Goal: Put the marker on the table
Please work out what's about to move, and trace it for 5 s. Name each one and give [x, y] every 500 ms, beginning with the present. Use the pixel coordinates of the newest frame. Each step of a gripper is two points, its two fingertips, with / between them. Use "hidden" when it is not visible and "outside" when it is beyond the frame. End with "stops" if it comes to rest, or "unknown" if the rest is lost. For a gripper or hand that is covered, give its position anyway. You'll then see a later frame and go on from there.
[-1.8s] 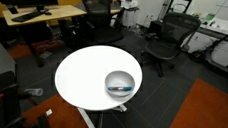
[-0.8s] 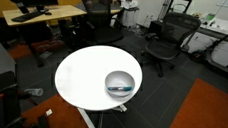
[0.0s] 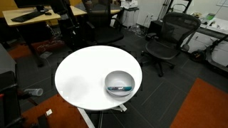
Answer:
gripper: [71, 26]/[72, 18] [95, 47]/[94, 37] [103, 68]/[102, 56] [102, 76]/[102, 63] [102, 77]/[102, 64] [105, 81]/[104, 68] [111, 84]/[111, 70] [117, 86]/[116, 73] [122, 91]/[120, 78] [123, 92]/[121, 80] [121, 92]/[119, 81]

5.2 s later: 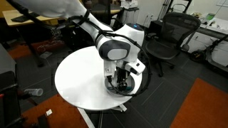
teal marker: [120, 89] [119, 86] [119, 83] [116, 74] [106, 68] [94, 67] [88, 71] [86, 74] [86, 76] stops
gripper: [120, 91]/[119, 83] [119, 88]/[119, 86] [119, 85]/[118, 82] [117, 76]/[116, 74] [107, 70]/[106, 68] [94, 69]/[94, 67] [88, 73]/[88, 71] [87, 76]/[87, 74] [87, 78]/[86, 76] [88, 80]/[87, 72] [88, 74]/[86, 65]

